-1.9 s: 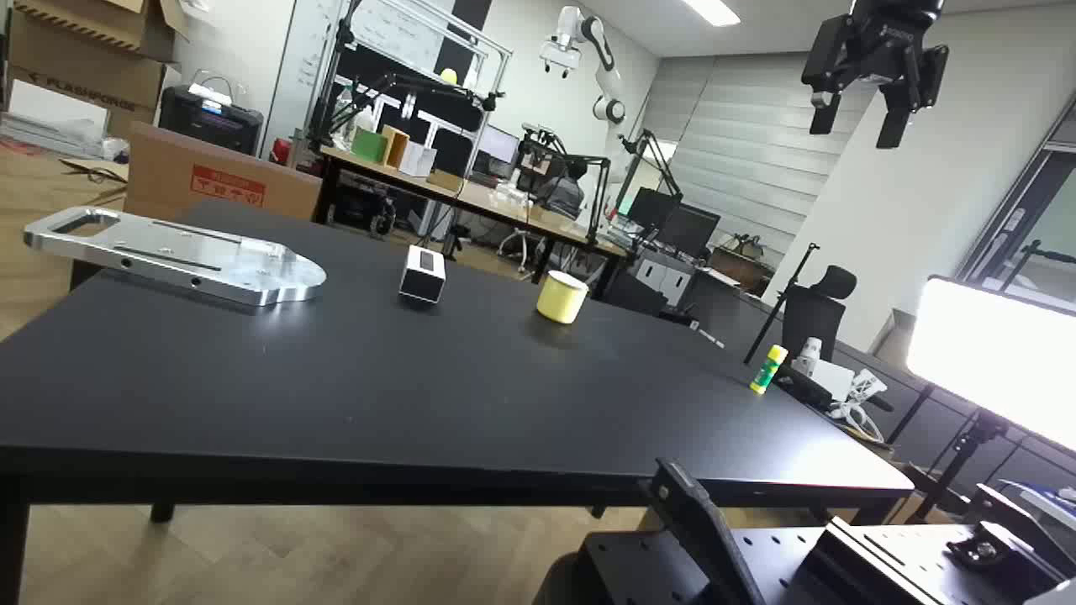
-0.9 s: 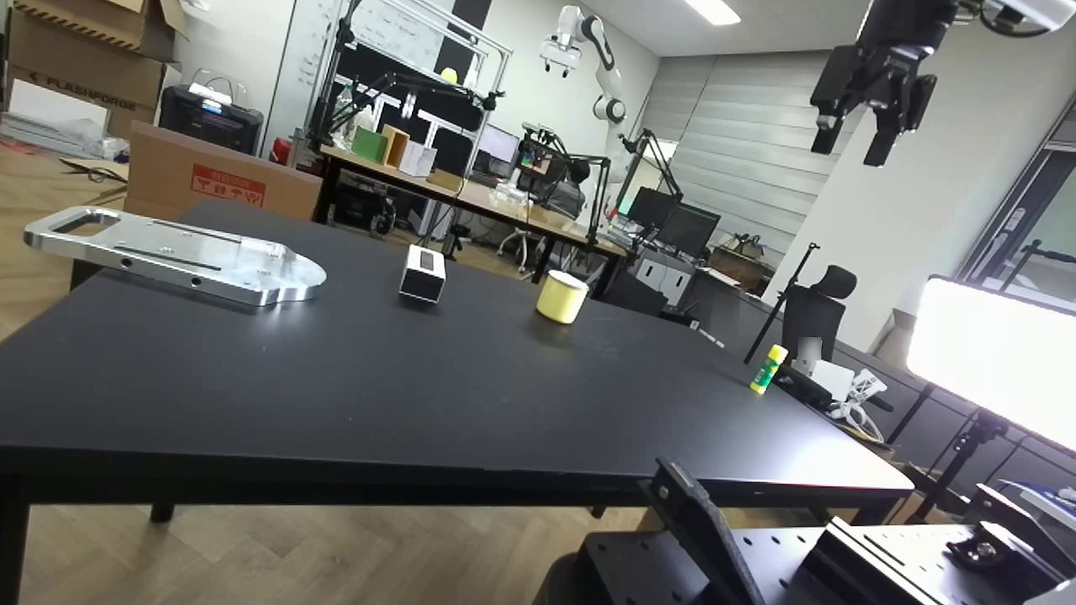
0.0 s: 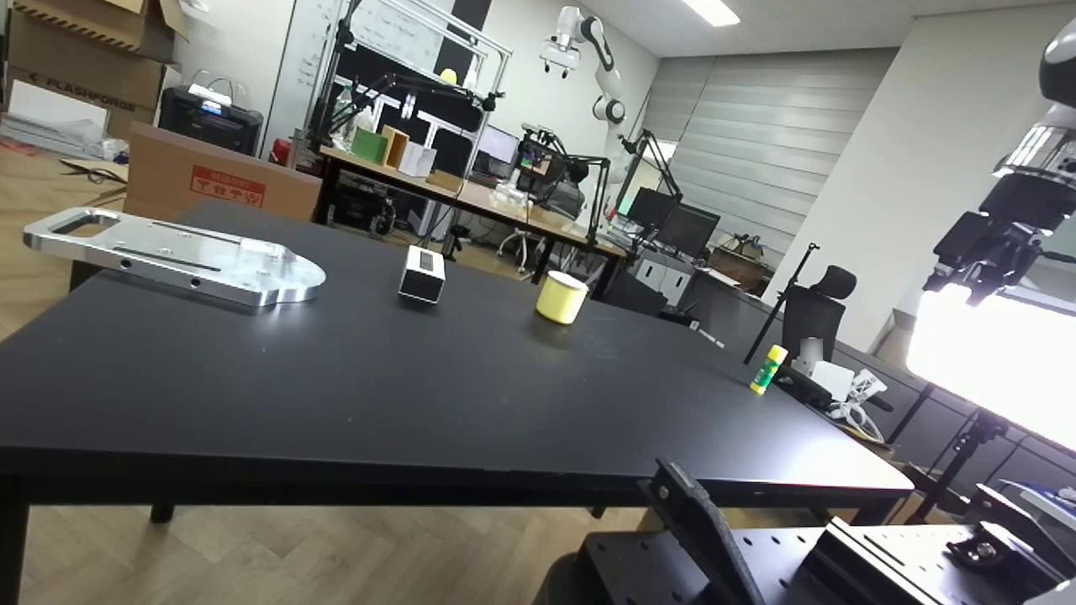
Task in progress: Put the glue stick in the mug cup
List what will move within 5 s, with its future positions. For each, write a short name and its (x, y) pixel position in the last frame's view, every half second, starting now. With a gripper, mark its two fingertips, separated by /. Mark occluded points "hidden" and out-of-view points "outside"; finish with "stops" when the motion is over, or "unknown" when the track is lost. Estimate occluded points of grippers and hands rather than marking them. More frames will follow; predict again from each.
gripper: (967, 305)/(933, 292) (962, 299)/(928, 287) (914, 280)/(879, 267) (859, 271)/(824, 257) (870, 283)/(832, 266) (865, 286)/(826, 269) (838, 281)/(802, 264) (814, 304)/(777, 289) (813, 335)/(775, 321) (812, 353)/(774, 338) (805, 362)/(768, 346)

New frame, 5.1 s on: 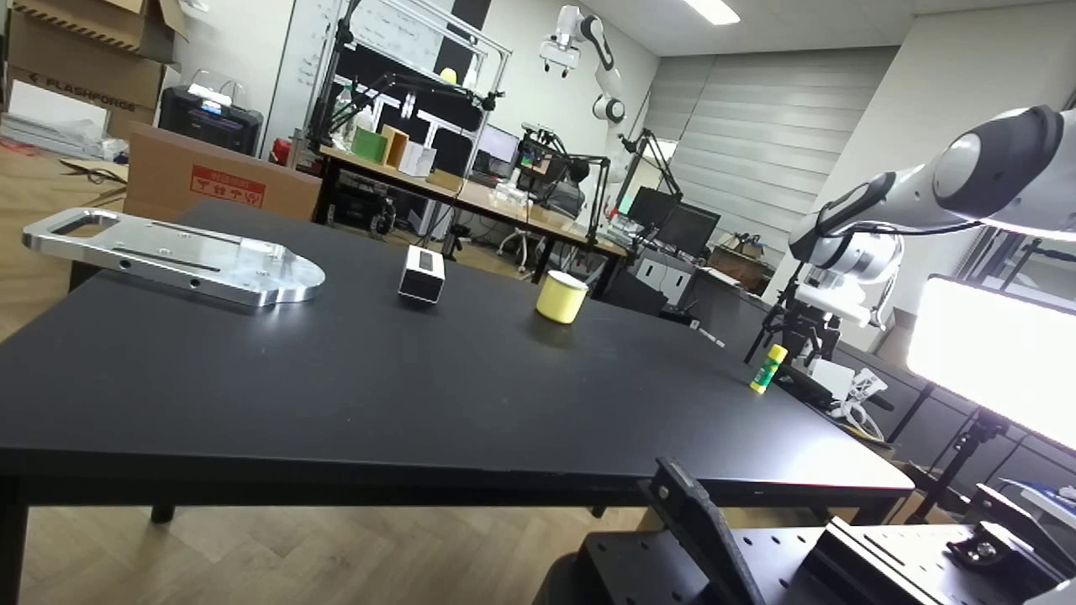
green and yellow glue stick: (768, 370) (770, 370) (769, 355) (744, 300) (696, 247) (649, 243) (613, 246) (584, 250) (560, 259) (577, 259) (577, 261)
gripper: (804, 364)/(767, 347) (794, 370)/(768, 358) (783, 358)/(769, 352) (764, 298)/(752, 292) (704, 239)/(693, 234) (652, 234)/(643, 230) (623, 238)/(616, 236) (589, 242)/(585, 241) (568, 249)/(563, 249) (582, 247)/(577, 247) (583, 249)/(578, 249)

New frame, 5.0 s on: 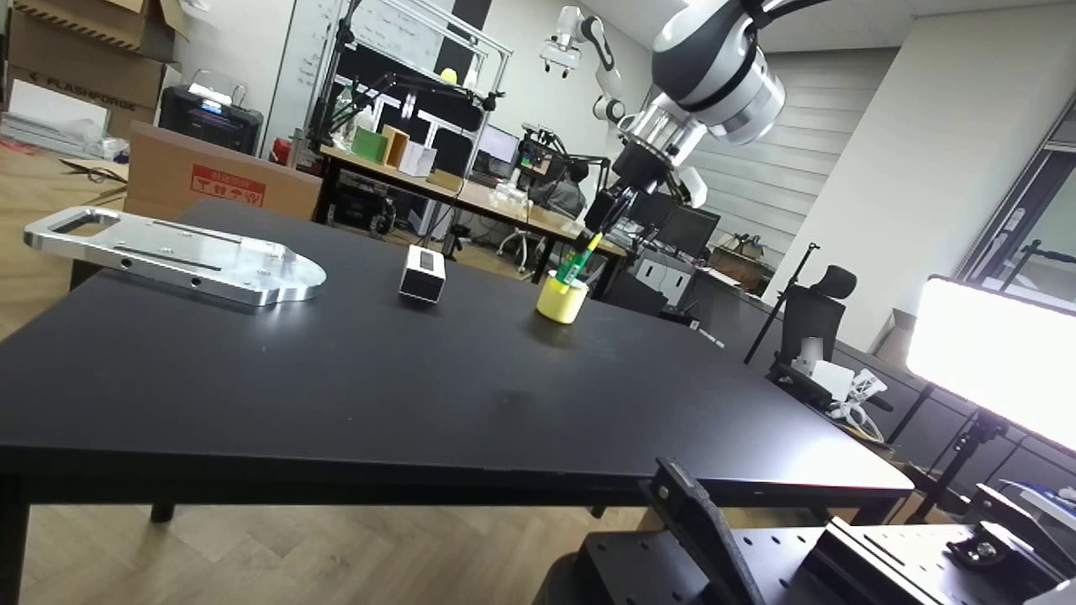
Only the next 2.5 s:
green and yellow glue stick: (577, 261) (579, 251) (582, 242) (579, 266) (575, 284) (568, 287)
gripper: (583, 249)/(578, 249) (588, 238)/(583, 239) (587, 230)/(582, 232) (587, 258)/(582, 260) (587, 268)/(579, 271) (593, 239)/(579, 243)

